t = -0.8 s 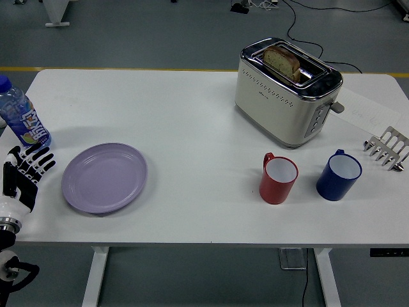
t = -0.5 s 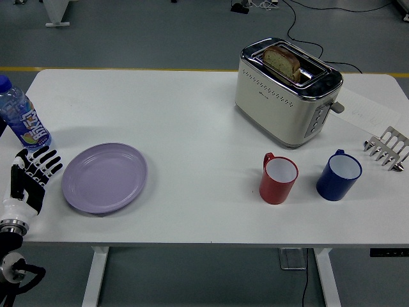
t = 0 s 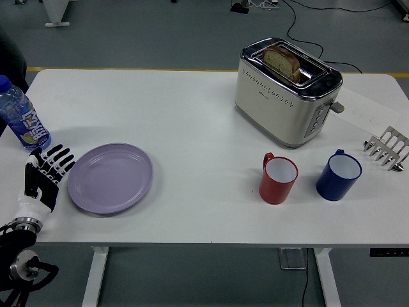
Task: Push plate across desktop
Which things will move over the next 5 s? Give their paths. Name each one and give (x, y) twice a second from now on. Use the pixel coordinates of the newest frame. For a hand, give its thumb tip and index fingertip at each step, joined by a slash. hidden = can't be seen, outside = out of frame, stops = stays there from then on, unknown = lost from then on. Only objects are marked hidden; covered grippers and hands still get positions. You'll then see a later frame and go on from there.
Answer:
purple round plate: (110, 178) (114, 179) (117, 180) (120, 181) (124, 182) (134, 186) (141, 189) (153, 194) (168, 199) (181, 204) (188, 207)
black and white robot hand: (39, 149)/(61, 146) (45, 148)/(67, 145) (51, 151)/(72, 147) (53, 152)/(74, 146) (57, 153)/(78, 147) (68, 152)/(89, 148) (79, 150)/(100, 146) (93, 149)/(114, 146) (111, 150)/(133, 149) (128, 152)/(149, 151) (133, 149)/(154, 149)

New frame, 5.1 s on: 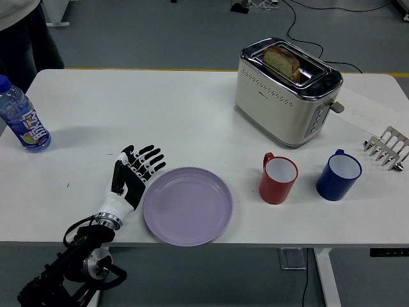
black and white robot hand: (132, 146)/(153, 146) (112, 133)/(134, 132) (66, 129)/(89, 127) (21, 130)/(47, 126) (12, 128)/(38, 124) (8, 129)/(32, 125) (6, 131)/(31, 128) (4, 131)/(28, 127) (1, 133)/(23, 128) stops

